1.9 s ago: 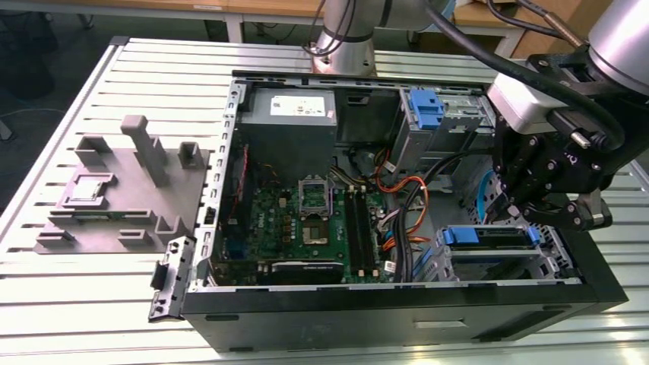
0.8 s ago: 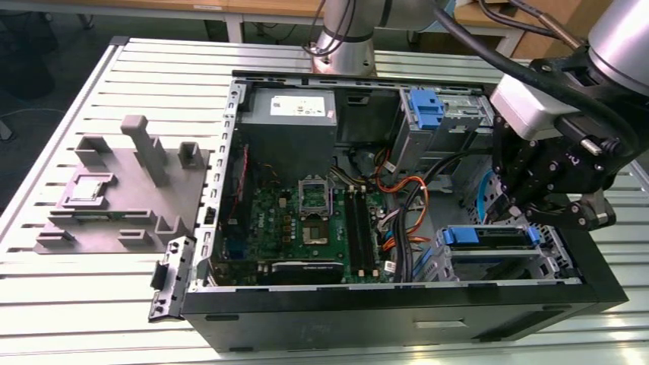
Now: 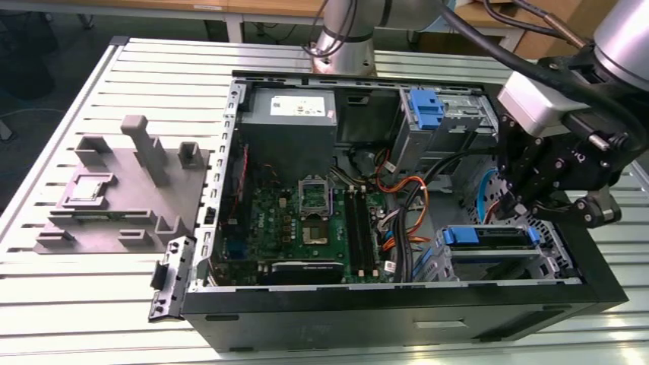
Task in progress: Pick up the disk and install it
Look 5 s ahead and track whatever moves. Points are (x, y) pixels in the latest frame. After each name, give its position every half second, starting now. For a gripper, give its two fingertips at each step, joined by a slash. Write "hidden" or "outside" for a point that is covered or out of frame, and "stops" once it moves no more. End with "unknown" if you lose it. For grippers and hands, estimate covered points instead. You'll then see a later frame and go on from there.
gripper: (504, 213)/(504, 213) (509, 211)/(509, 211) (514, 209)/(514, 209) (516, 205)/(516, 205) (516, 205)/(516, 205) (516, 205)/(516, 205) (517, 205)/(517, 205) (517, 204)/(517, 204) stops

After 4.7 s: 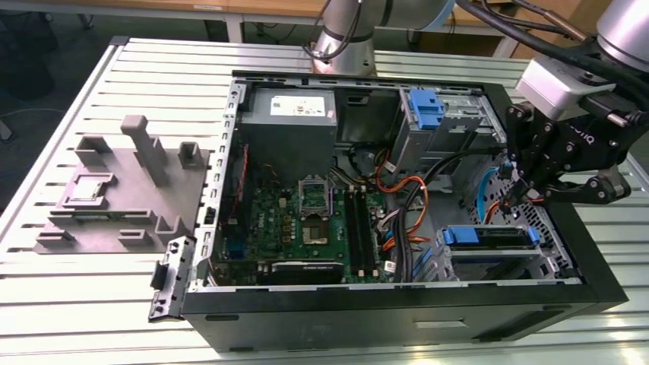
gripper: (517, 199)/(517, 199) (517, 199)/(517, 199) (517, 199)/(517, 200) (515, 195)/(515, 196) (515, 193)/(515, 193) (515, 193)/(515, 193) (520, 194)/(520, 194) (528, 194)/(528, 194) (530, 193)/(530, 193) (537, 191)/(537, 192) (536, 190)/(536, 190)

